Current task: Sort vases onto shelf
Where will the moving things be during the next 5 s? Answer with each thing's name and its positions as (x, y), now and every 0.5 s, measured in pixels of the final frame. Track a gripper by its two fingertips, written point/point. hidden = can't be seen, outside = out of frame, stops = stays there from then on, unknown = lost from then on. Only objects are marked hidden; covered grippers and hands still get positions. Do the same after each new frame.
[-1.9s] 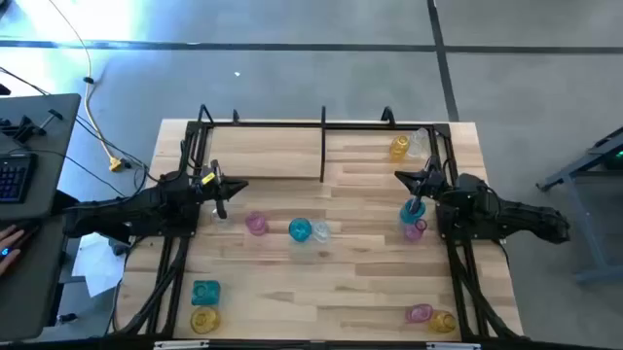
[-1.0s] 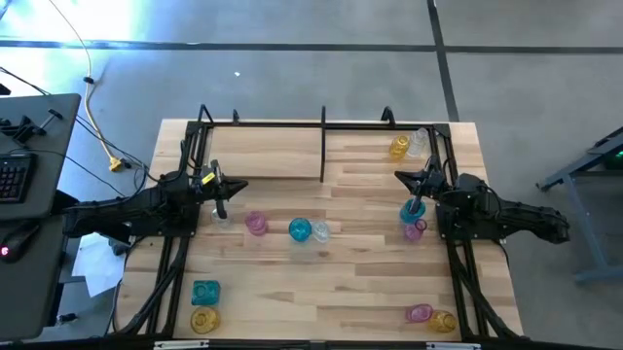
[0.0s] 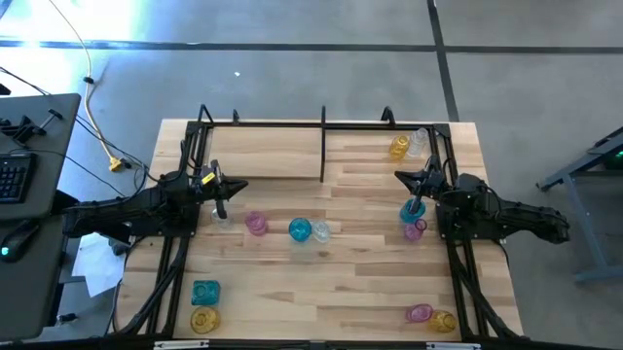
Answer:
robot's left gripper: (248, 183)/(248, 183) (248, 182)/(248, 182) (248, 182)/(248, 182) (248, 190)/(248, 190) (236, 195)/(236, 195) (255, 191)/(255, 192) (265, 189)/(264, 196) (257, 185)/(256, 190) (250, 191)/(250, 191) (247, 197)/(247, 199) (247, 199)/(245, 212)

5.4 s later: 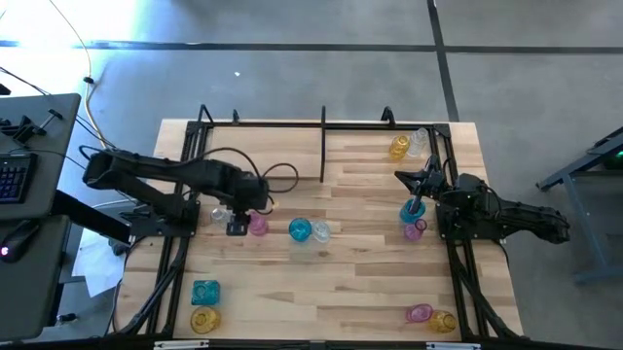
pink ribbed glass vase: (257, 223) (260, 221) (263, 220) (264, 220) (265, 220) (266, 220) (266, 220) (266, 220) (266, 220) (265, 219) (259, 210)
robot's left gripper: (253, 203)/(251, 218) (256, 206)/(255, 221) (250, 211)/(249, 216) (251, 206)/(251, 208) (259, 205)/(260, 218) (261, 201)/(263, 216) (266, 203)/(267, 218) (261, 202)/(262, 216) (262, 203)/(263, 215) (262, 205)/(263, 213) (255, 201)/(255, 208)

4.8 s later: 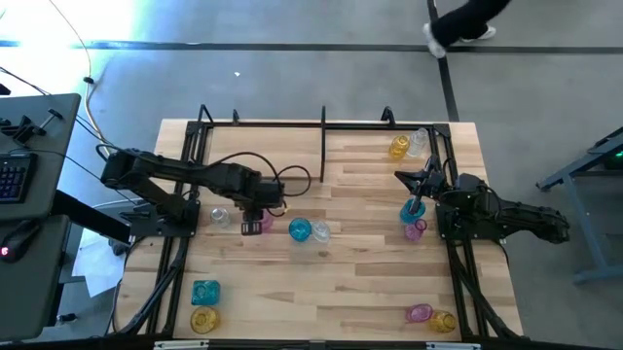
pink ribbed glass vase: (263, 218) (252, 198) (242, 172) (250, 155) (262, 143) (274, 133) stops
robot's left gripper: (259, 204)/(259, 212) (247, 186)/(248, 194) (232, 158)/(236, 165) (237, 139)/(242, 144) (253, 129)/(258, 134) (267, 118)/(272, 123) (270, 120)/(275, 124) (271, 120)/(278, 128) (273, 110)/(278, 118) (286, 134)/(288, 139) (273, 169)/(273, 171)

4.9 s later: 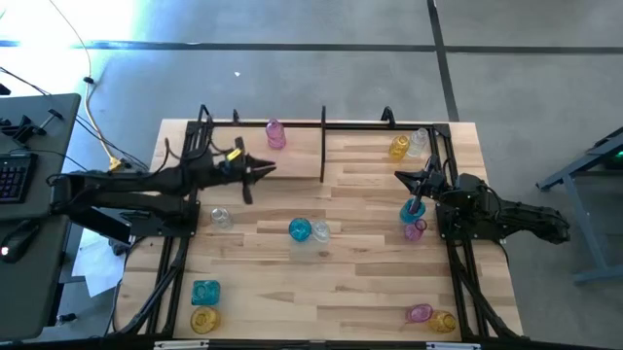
teal square glass vase: (205, 293) (205, 293) (205, 293) (205, 293) (205, 293) (205, 293) (205, 293) (206, 293) (206, 293) (215, 280) (230, 259)
robot's left gripper: (275, 164)/(275, 167) (265, 177)/(265, 179) (254, 189)/(254, 191) (251, 195)/(251, 197) (250, 205)/(250, 206) (244, 224)/(244, 224) (226, 253)/(225, 255) (205, 275)/(203, 284) (203, 279)/(202, 289) (200, 286)/(200, 287) (211, 271)/(211, 272)
robot's right gripper: (395, 173)/(395, 173) (395, 173)/(395, 173) (396, 171)/(396, 171) (397, 183)/(397, 183) (371, 193)/(371, 193) (348, 198)/(348, 198) stops

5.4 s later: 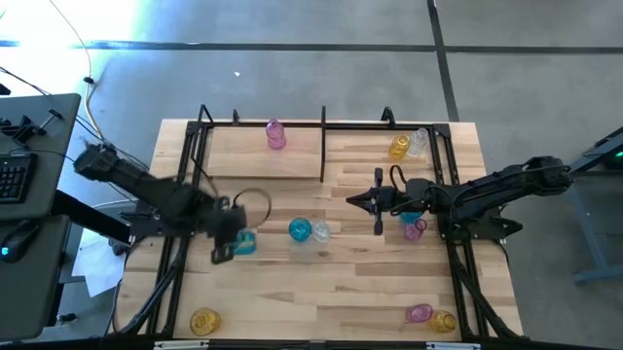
teal square glass vase: (242, 241) (256, 218) (270, 195) (272, 197) stops
robot's left gripper: (238, 236)/(238, 237) (263, 194)/(264, 195) (267, 189)/(267, 190) (269, 187)/(271, 191) (271, 171)/(272, 176) (266, 170)/(266, 170) (253, 170)/(253, 170) stops
robot's right gripper: (347, 201)/(347, 201) (347, 201)/(347, 201) (347, 201)/(347, 201) (347, 201)/(347, 201) (347, 196)/(347, 196) (345, 197)/(346, 188) (307, 192)/(310, 178) (277, 195)/(279, 182) (273, 191)/(274, 179) (271, 201)/(271, 183) (271, 204)/(271, 186)

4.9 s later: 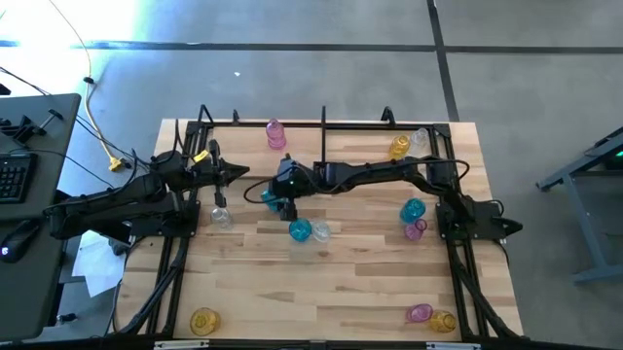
teal square glass vase: (274, 199) (274, 199) (274, 199) (272, 180) (292, 137) (297, 128) stops
robot's right gripper: (271, 203)/(271, 185) (270, 204)/(271, 187) (271, 200)/(271, 190) (269, 172)/(273, 162) (290, 124)/(297, 116) (295, 120)/(302, 113) (296, 118)/(304, 111) (297, 121)/(304, 114) stops

